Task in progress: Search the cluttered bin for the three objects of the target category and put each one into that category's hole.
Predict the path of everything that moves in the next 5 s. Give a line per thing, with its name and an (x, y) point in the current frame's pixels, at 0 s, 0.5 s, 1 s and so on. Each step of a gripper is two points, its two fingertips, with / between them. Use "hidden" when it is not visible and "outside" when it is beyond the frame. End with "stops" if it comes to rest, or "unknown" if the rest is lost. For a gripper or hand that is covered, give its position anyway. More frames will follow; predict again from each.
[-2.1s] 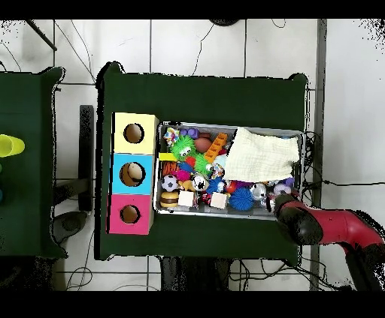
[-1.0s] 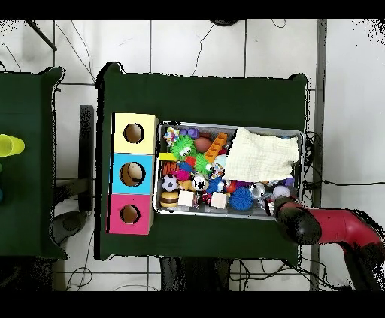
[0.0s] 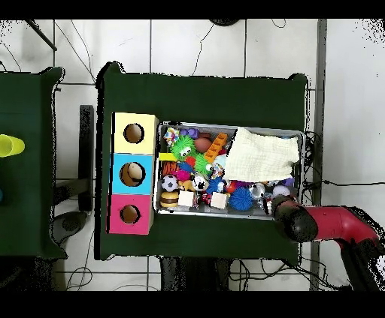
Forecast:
gripper: (269, 197)/(280, 195) (267, 196)/(278, 194) (267, 196)/(278, 194) (268, 197)/(279, 195) (269, 198)/(279, 198) (269, 198)/(279, 200) (269, 198)/(278, 201) (268, 198)/(277, 201) (265, 197)/(273, 201) stops

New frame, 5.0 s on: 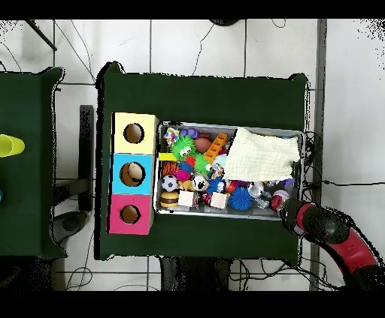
small silver can: (256, 190) (256, 190) (255, 189) (255, 189) (256, 189) (264, 191) stops
gripper: (265, 197)/(271, 201) (264, 197)/(271, 201) (262, 196)/(271, 198) (261, 198)/(268, 199) (257, 204)/(264, 205) (258, 214)/(258, 214) (261, 217)/(261, 217) (258, 216)/(258, 216) (248, 219)/(260, 218) (256, 221)/(268, 221) (268, 225)/(280, 225)

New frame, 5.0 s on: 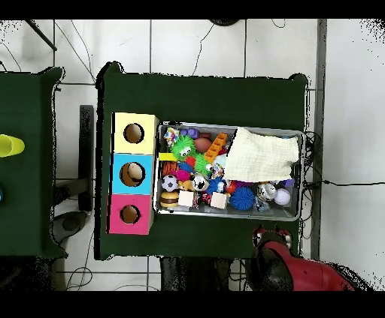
gripper: (267, 225)/(279, 225) (272, 226)/(284, 227) (266, 221)/(277, 223) (260, 215)/(270, 218) (259, 218)/(269, 220) (262, 219)/(273, 221) (269, 212)/(280, 214) (268, 205)/(279, 209) (260, 203)/(271, 206) (257, 198)/(267, 202) (255, 197)/(265, 200)

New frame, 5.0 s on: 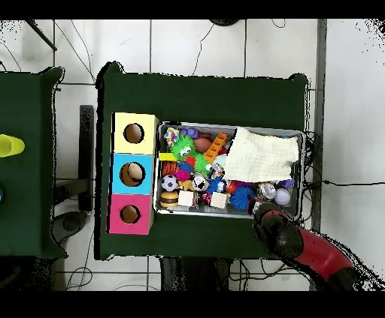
gripper: (255, 196)/(265, 199) (254, 193)/(264, 196) (255, 194)/(266, 197) (262, 196)/(273, 198) (263, 196)/(274, 199) (258, 204)/(269, 206) (265, 204)/(276, 206) (265, 205)/(277, 206) (267, 206)/(278, 206) (268, 206)/(278, 206) (272, 207)/(279, 207)

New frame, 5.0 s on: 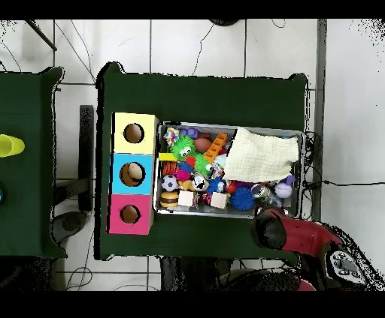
small blue and silver wrapped packet: (268, 204) (276, 204) (280, 204) (281, 200) (280, 200) (274, 201) (265, 194) (248, 191) (221, 189) (190, 191) (162, 202)
gripper: (271, 207)/(279, 207) (284, 209)/(286, 209) (291, 211)/(293, 212) (291, 207)/(293, 208) (288, 210)/(291, 210) (282, 208)/(284, 209) (274, 200)/(276, 200) (259, 197)/(261, 197) (235, 195)/(237, 195) (201, 196)/(203, 196) (172, 207)/(174, 207)

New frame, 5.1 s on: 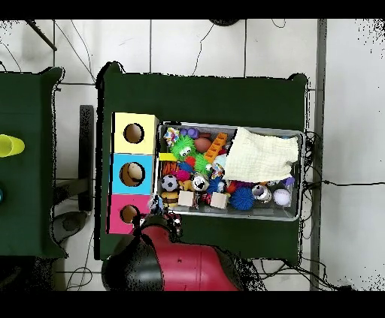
small blue and silver wrapped packet: (156, 204) (146, 203) (140, 200) (136, 203) (131, 202) (132, 193) (133, 184) (135, 177) (134, 174) stops
gripper: (167, 209)/(169, 209) (152, 207)/(154, 207) (149, 206)/(152, 206) (145, 209)/(147, 209) (139, 208)/(141, 208) (140, 199)/(142, 199) (141, 190)/(143, 190) (142, 184)/(144, 185) (144, 180)/(146, 181) (144, 178)/(146, 178) (143, 177)/(147, 178)

